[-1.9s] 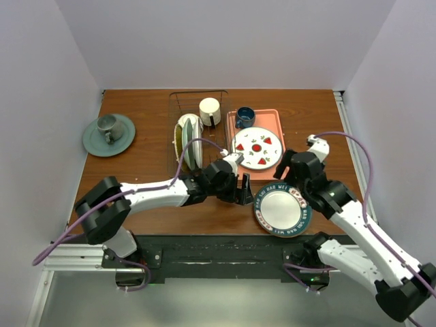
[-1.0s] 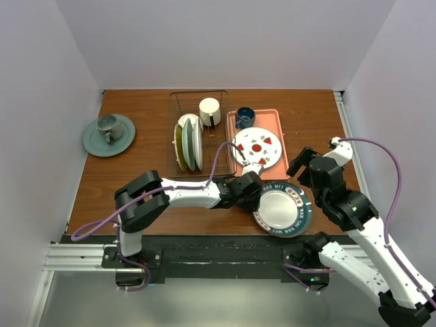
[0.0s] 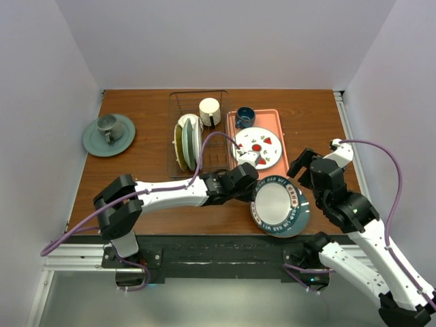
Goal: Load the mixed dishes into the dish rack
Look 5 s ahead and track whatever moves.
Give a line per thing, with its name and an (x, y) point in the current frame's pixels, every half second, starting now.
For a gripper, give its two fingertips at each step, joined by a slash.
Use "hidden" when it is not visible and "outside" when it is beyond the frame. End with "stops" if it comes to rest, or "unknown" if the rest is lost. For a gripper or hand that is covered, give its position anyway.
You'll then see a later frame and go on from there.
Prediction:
white plate with green lettered rim: (275, 204) (270, 198) (264, 171) (267, 164) (267, 162) (263, 167) (256, 167) (235, 152) (203, 127) (202, 127) (203, 133)
robot's left gripper: (254, 193)/(255, 193) (250, 185)/(251, 185) (241, 162)/(241, 162) (241, 151)/(241, 151) (241, 151)/(243, 152) (243, 155)/(247, 157) (243, 159)/(243, 159) (211, 135)/(211, 135) (181, 122)/(181, 122) (190, 121)/(191, 121) (193, 127)/(193, 127)
robot's right gripper: (293, 162)/(314, 172) (292, 163)/(315, 173) (289, 163)/(312, 171) (280, 164)/(294, 167) (287, 159)/(288, 159) (283, 163)/(283, 163) (279, 164)/(282, 164) (278, 162)/(298, 169) stops

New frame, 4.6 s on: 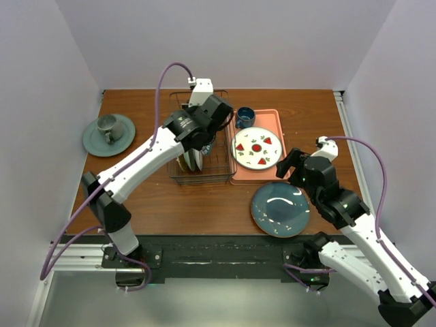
white plate with green lettered rim: (203, 128) (203, 134) (202, 138) (203, 141) (204, 142) stops
robot's left gripper: (191, 122)/(192, 122) (193, 128)/(193, 128) (193, 128)/(193, 129) (197, 133)/(197, 134) (194, 134)/(201, 135) (192, 134)/(204, 136) (185, 130)/(207, 132) (190, 146)/(216, 151) (213, 183)/(232, 190) (239, 198)/(254, 206) (246, 206)/(261, 207)
robot's right gripper: (279, 163)/(299, 170) (278, 165)/(298, 172) (277, 165)/(297, 172) (277, 165)/(297, 172) (276, 165)/(297, 172) (276, 166)/(297, 173) (276, 165)/(297, 173) (276, 169)/(299, 178) (273, 180)/(294, 190) (279, 176)/(300, 187) (283, 181)/(301, 193)

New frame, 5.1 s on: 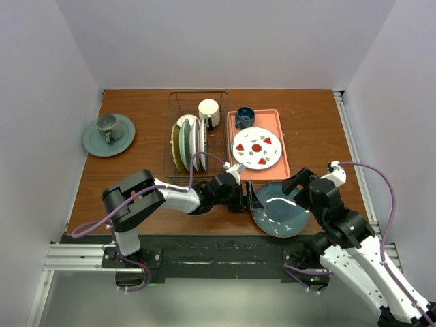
dark teal plate: (281, 209) (284, 210) (283, 209) (275, 207) (261, 192) (264, 178) (271, 172) (274, 171) (275, 172) (269, 175) (258, 173)
robot's left gripper: (248, 207)/(262, 206) (254, 204)/(264, 203) (260, 203)/(260, 203) (251, 199)/(251, 199) (237, 182)/(237, 182) (241, 166)/(241, 166) (248, 155)/(248, 155) (246, 157)/(246, 157) (246, 159)/(250, 161) (247, 165)/(248, 168) (247, 169)/(247, 169)
robot's right gripper: (283, 181)/(302, 193) (285, 184)/(303, 196) (285, 184)/(303, 196) (285, 184)/(303, 196) (286, 180)/(306, 192) (283, 178)/(304, 189) (288, 176)/(304, 185) (296, 171)/(297, 171) (297, 170)/(298, 171) (289, 171)/(290, 171) (281, 169)/(289, 170)

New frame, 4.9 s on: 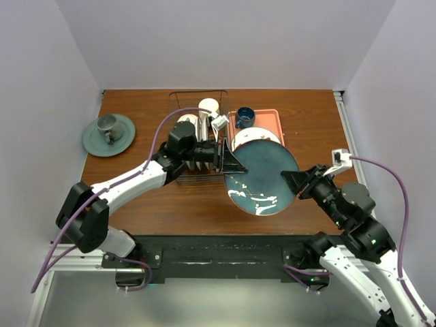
dark teal plate: (262, 177) (232, 146) (211, 123) (211, 127) (211, 133) (211, 136) (210, 139) (209, 141) stops
robot's left gripper: (247, 170)/(247, 170) (219, 151)/(220, 152) (193, 122)/(195, 122) (202, 125)/(203, 125) (202, 122)/(204, 122) (204, 126)/(206, 126) (202, 130)/(204, 130) (203, 134)/(204, 134) (201, 136)/(204, 136) (198, 139)/(208, 139) (188, 135)/(211, 137)
robot's right gripper: (282, 170)/(286, 170) (292, 160)/(309, 168) (294, 160)/(311, 169) (292, 163)/(309, 172) (291, 165)/(308, 174) stops

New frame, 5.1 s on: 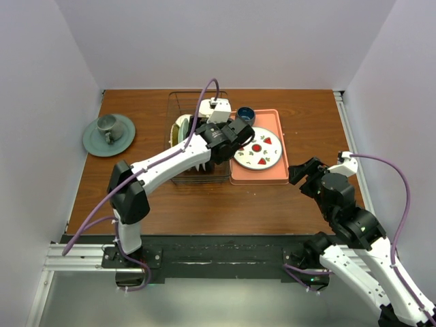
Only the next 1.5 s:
robot's left gripper: (187, 135)/(211, 136) (184, 138)/(210, 140) (181, 134)/(209, 136) (160, 156)/(187, 157)

